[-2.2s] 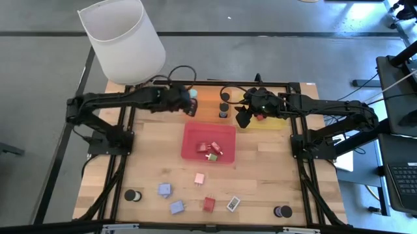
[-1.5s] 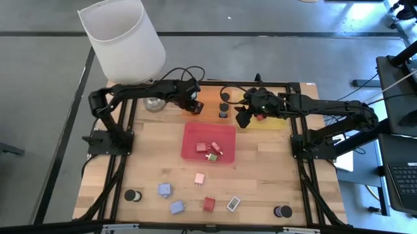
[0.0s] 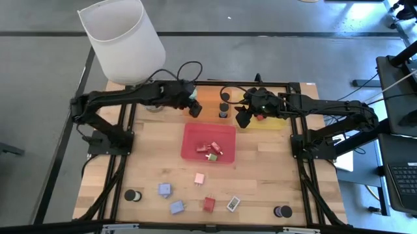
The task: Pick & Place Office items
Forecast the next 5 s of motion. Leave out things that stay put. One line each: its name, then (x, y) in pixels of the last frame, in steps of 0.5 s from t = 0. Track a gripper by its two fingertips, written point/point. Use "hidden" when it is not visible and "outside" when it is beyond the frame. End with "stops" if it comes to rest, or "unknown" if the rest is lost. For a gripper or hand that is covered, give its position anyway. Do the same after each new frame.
lavender plug charger: (164, 189) hidden hidden hidden hidden (164, 189) (164, 189) (164, 189) (164, 189) (164, 189) (171, 175)
robot's left gripper: (192, 100)/(200, 107) (189, 149)/(193, 159) (183, 169)/(184, 183) (179, 181)/(177, 195) (170, 179)/(167, 193) (169, 183)/(166, 198) (168, 180)/(167, 195) (166, 182)/(167, 196) (166, 184)/(167, 198) (165, 185)/(167, 197) (164, 182)/(165, 191)

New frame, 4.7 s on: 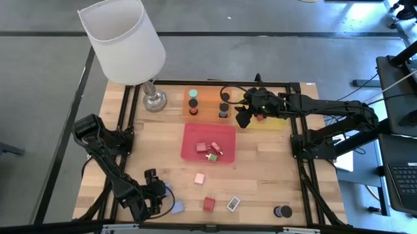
lavender plug charger: (164, 189) (176, 166) (188, 144) (197, 141) (202, 140) (201, 143) stops
robot's left gripper: (165, 186)/(167, 195) (169, 172)/(171, 181) (188, 140)/(194, 148) (199, 137)/(204, 143) (198, 138)/(204, 144) (198, 140)/(204, 146) (199, 139)/(206, 148) (195, 145)/(201, 155) (169, 174)/(167, 189) (164, 188)/(153, 200) (170, 188)/(159, 199)

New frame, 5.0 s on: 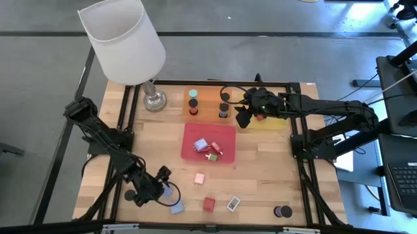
lavender plug charger: (166, 190) (166, 190) (166, 190) (170, 187) (184, 177) (194, 158) (204, 135) (202, 131) (198, 131) (196, 133) (195, 135)
robot's left gripper: (170, 188)/(159, 199) (171, 185)/(161, 196) (172, 183)/(163, 195) (171, 184)/(166, 192) (187, 176)/(182, 185) (207, 137)/(206, 147) (207, 128)/(209, 137) (197, 127)/(202, 134) (195, 128)/(199, 135) (195, 129)/(199, 136) (192, 133)/(197, 141)

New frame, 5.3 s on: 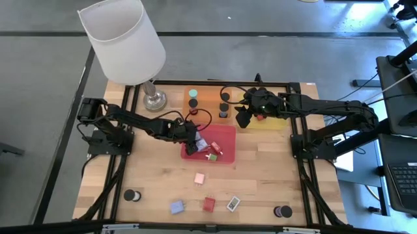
lavender plug charger: (177, 207) (177, 207) (177, 207) (177, 207) (177, 207) (177, 207) hidden hidden (177, 207) (179, 199) (194, 158)
robot's left gripper: (192, 133)/(197, 141) (192, 134)/(197, 141) (199, 137)/(203, 146) (197, 165)/(194, 177) (185, 176)/(185, 188) (180, 185)/(184, 195) (185, 200)/(187, 214) (179, 199)/(181, 213) (176, 200)/(178, 213) (176, 202)/(178, 212) (192, 159)/(196, 168)

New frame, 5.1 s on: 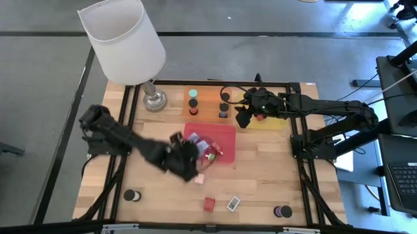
lavender plug charger: (197, 150) (199, 138) hidden hidden (206, 138) stops
robot's left gripper: (195, 147)/(199, 156) (192, 127)/(196, 134) (195, 133)/(199, 139) (192, 133)/(200, 142) (200, 131)/(208, 140) (201, 126)/(209, 138) (178, 126)/(187, 138) (165, 130)/(173, 144) (164, 133)/(170, 148) stops
robot's right gripper: (235, 108)/(240, 102) (235, 108)/(240, 102) (235, 107)/(240, 102) (235, 107)/(240, 102) (234, 107)/(239, 103) (228, 109)/(232, 105) (237, 159)/(234, 151) (239, 187)/(233, 176) (238, 204)/(230, 195) (237, 205)/(231, 196) (230, 216)/(223, 206)

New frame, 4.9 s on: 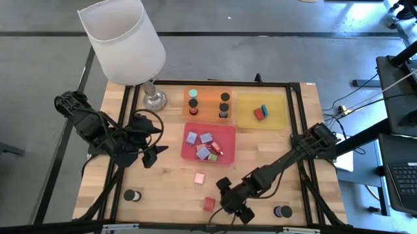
white eraser with dark label: hidden (235, 207) (235, 207) (231, 202) (234, 177) (249, 134) (258, 114) (259, 110) (259, 112) hidden hidden
robot's left gripper: (162, 132)/(168, 146) (161, 131)/(168, 146) (162, 130)/(168, 145) (162, 130)/(168, 145) (162, 130)/(168, 145) (162, 126)/(170, 139) (161, 115)/(172, 126) (161, 107)/(173, 116) (162, 108)/(174, 117) (163, 115)/(174, 125) (164, 117)/(175, 128)
robot's right gripper: (229, 213)/(222, 203) (239, 211)/(232, 202) (239, 209)/(233, 200) (236, 208)/(232, 202) (232, 183)/(231, 176) (253, 135)/(254, 129) (257, 114)/(262, 110) (258, 112)/(263, 110) (257, 114)/(262, 112) (248, 108)/(255, 105) (237, 114)/(244, 110)

